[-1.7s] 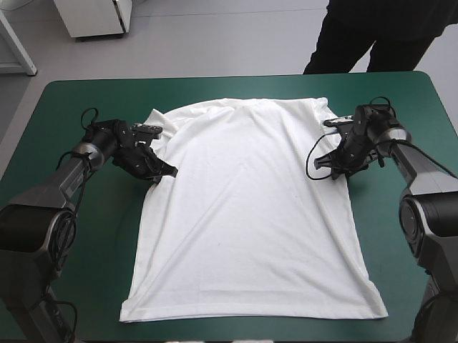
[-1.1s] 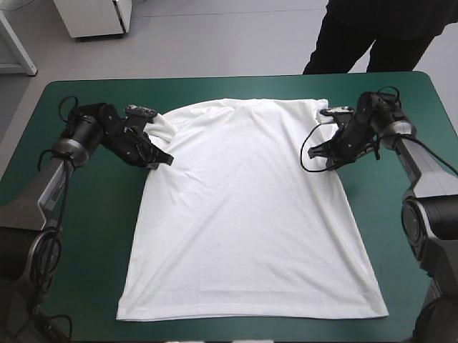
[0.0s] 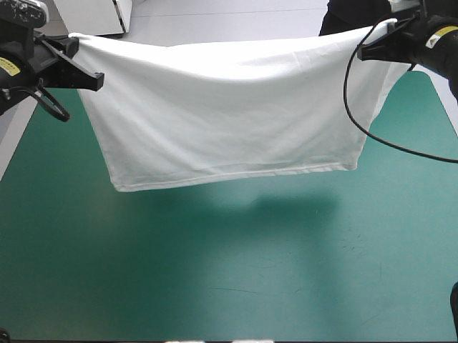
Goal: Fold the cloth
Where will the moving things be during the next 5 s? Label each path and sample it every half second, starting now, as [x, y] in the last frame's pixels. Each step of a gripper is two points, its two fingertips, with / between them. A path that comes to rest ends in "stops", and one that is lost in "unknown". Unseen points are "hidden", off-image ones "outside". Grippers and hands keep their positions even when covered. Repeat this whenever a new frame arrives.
white T-shirt: [235, 106] [245, 87] [250, 102] [249, 125] [248, 153] [244, 177] [244, 187] [246, 190] stops
left gripper: [71, 44]/[74, 41] [107, 40]/[111, 37] [131, 73]/[134, 70] [137, 126]/[140, 124] [135, 180]/[138, 179] [130, 225]/[134, 223] [127, 240]/[131, 238] [114, 232]/[128, 225] [113, 186]/[130, 174] [123, 168]/[137, 157] [135, 172]/[145, 164]
right gripper: [392, 31]/[389, 28] [374, 27]/[370, 24] [358, 65]/[355, 62] [358, 114]/[355, 112] [359, 170]/[356, 168] [356, 214]/[352, 212] [361, 229]/[358, 227] [372, 224]/[362, 218] [376, 198]/[362, 187] [374, 186]/[360, 172] [370, 183]/[357, 168]

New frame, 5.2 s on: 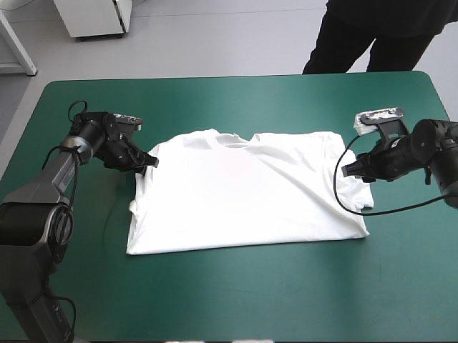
left gripper: [139, 174]/[147, 166] [143, 170]/[149, 165] [148, 167]/[151, 165] [163, 175]/[166, 174] [165, 171]/[170, 166] [150, 157]/[162, 154] [133, 150]/[147, 138] [128, 150]/[143, 131] [128, 150]/[142, 131] [129, 150]/[143, 131] [125, 151]/[139, 129]
right gripper: [369, 182]/[356, 166] [367, 182]/[355, 166] [366, 182]/[353, 166] [366, 182]/[353, 166] [366, 182]/[353, 166] [367, 182]/[354, 167] [362, 169]/[351, 160] [363, 175]/[349, 176] [372, 179]/[353, 180] [358, 178]/[355, 176] [339, 174]/[335, 171]

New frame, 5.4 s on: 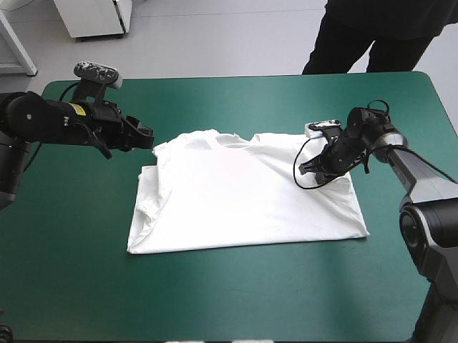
left gripper: [125, 151]/[139, 129] [119, 156]/[136, 138] [108, 196]/[126, 177] [117, 230]/[132, 214] [132, 242]/[144, 227] [144, 249]/[151, 232] [139, 248]/[143, 240] [135, 247]/[138, 244] [135, 247]/[138, 244] [136, 248]/[139, 246] [128, 240]/[131, 238]
right gripper: [321, 184]/[317, 181] [323, 172]/[314, 173] [357, 181]/[344, 175] [382, 210]/[368, 195] [386, 221]/[372, 204] [386, 220]/[371, 203] [378, 223]/[364, 211] [369, 225]/[358, 223] [366, 229]/[351, 233] [358, 232]/[349, 233] [363, 223]/[360, 222]

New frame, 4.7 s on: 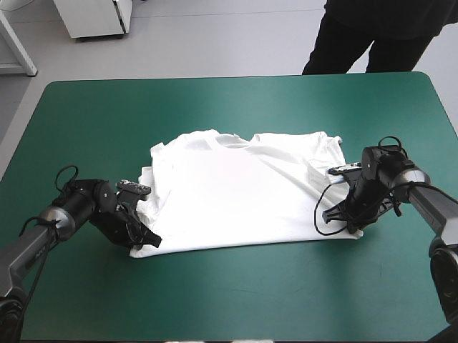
white T-shirt: [245, 191] [248, 193] [249, 184] [249, 177] stops
left gripper: [137, 249]/[140, 247] [123, 234]/[126, 232] [125, 198]/[129, 196] [137, 178]/[140, 176] [146, 178]/[150, 176] [145, 171]/[153, 164] [161, 164]/[172, 150] [205, 169]/[217, 152] [224, 173]/[237, 158] [245, 184]/[252, 172] [249, 187]/[255, 178]
right gripper: [354, 233]/[350, 232] [369, 218]/[365, 216] [366, 183]/[363, 181] [355, 163]/[351, 161] [345, 161]/[341, 159] [353, 151]/[346, 149] [380, 162]/[370, 152] [398, 185]/[387, 166] [385, 183]/[375, 164] [367, 180]/[357, 162] [364, 174]/[348, 163]

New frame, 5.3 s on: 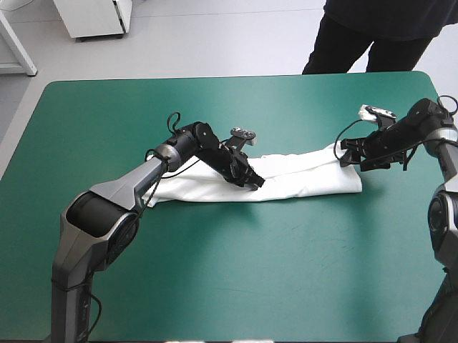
white T-shirt: [249, 177] [249, 177] [249, 175] [252, 171] [253, 168] [246, 160] [223, 160] [209, 170] [205, 172] stops
left gripper: [253, 190]/[258, 182] [253, 190]/[258, 182] [253, 190]/[258, 182] [253, 190]/[258, 182] [243, 181]/[250, 173] [211, 155]/[223, 146] [185, 139]/[198, 123] [173, 136]/[187, 114] [168, 138]/[182, 114] [164, 141]/[178, 116] [160, 141]/[174, 115]
right gripper: [362, 171]/[342, 164] [346, 171]/[336, 166] [335, 166]/[332, 162] [337, 151]/[334, 148] [335, 146]/[333, 142] [319, 128]/[317, 124] [259, 127]/[257, 124] [214, 152]/[212, 148] [202, 156]/[197, 153] [199, 152]/[189, 151] [249, 130]/[238, 127]

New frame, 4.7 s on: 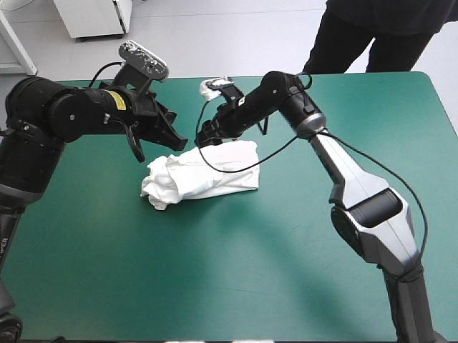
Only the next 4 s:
white T-shirt: [202, 173] [202, 173] [202, 173] [201, 173] [199, 175] [218, 173] [306, 168] [368, 168] [384, 171]
left gripper: [161, 141]/[175, 115] [159, 141]/[173, 115] [159, 140]/[173, 117] [164, 141]/[178, 120] [164, 142]/[178, 121] [163, 142]/[176, 120] [165, 143]/[179, 121] stops
right gripper: [206, 146]/[196, 144] [269, 128]/[258, 126] [278, 153]/[266, 152] [266, 166]/[250, 163] [244, 170]/[234, 168] [260, 172]/[257, 168] [350, 173]/[347, 170] [414, 178]/[410, 175] [430, 184]/[426, 182]

